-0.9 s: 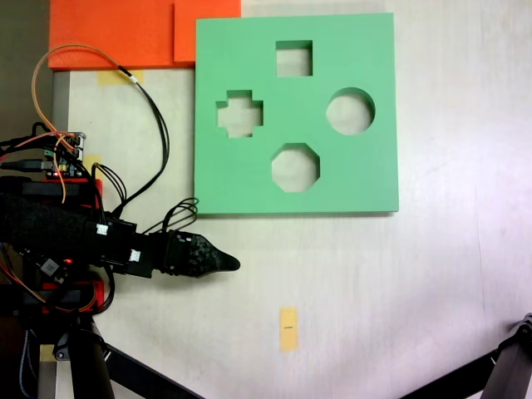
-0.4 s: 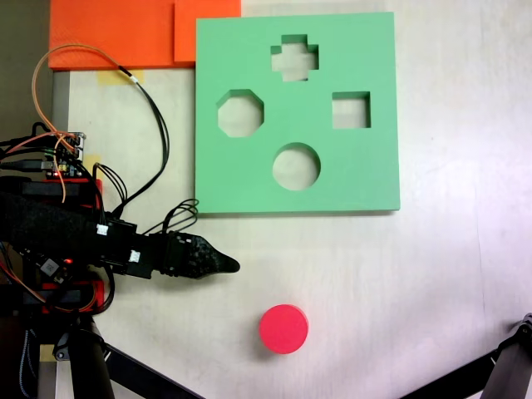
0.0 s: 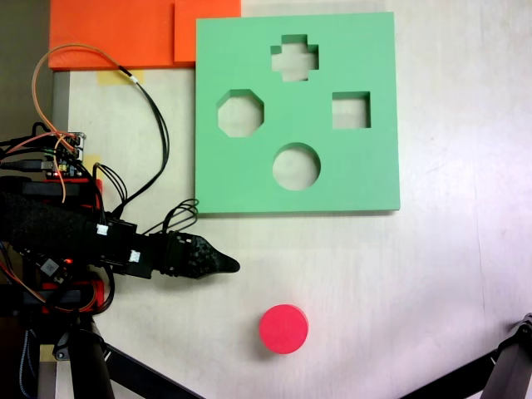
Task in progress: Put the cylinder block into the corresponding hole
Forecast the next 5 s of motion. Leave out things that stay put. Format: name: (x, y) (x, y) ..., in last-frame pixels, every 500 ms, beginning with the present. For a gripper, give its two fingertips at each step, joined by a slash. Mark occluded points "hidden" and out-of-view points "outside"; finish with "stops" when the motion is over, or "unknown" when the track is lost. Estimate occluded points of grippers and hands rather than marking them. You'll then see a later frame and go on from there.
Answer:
red cylinder block: (283, 328) (283, 328) (283, 328) (283, 328) (283, 328) (286, 329) (306, 323) (308, 316) (309, 258) (309, 181) (304, 157)
black robot gripper: (238, 267)/(239, 266) (228, 268)/(230, 300) (239, 272)/(220, 320) (255, 284)/(200, 347) (290, 291)/(231, 357) (322, 296)/(267, 363) (332, 297)/(296, 354) (327, 294)/(302, 346) (322, 233)/(310, 290) (313, 153)/(321, 214) (301, 130)/(318, 189)

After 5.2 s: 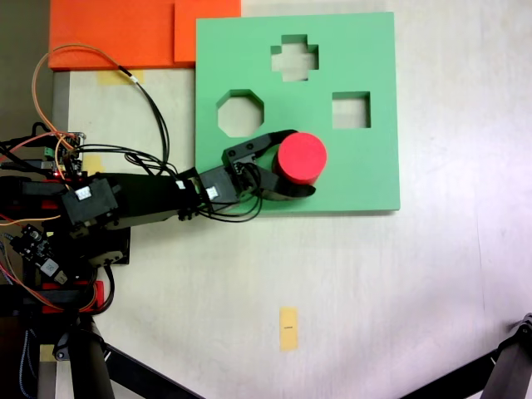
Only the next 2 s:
black robot gripper: (297, 132)/(314, 190) (284, 139)/(299, 201) (272, 145)/(284, 211) (257, 190)/(264, 232) (240, 236)/(243, 235)

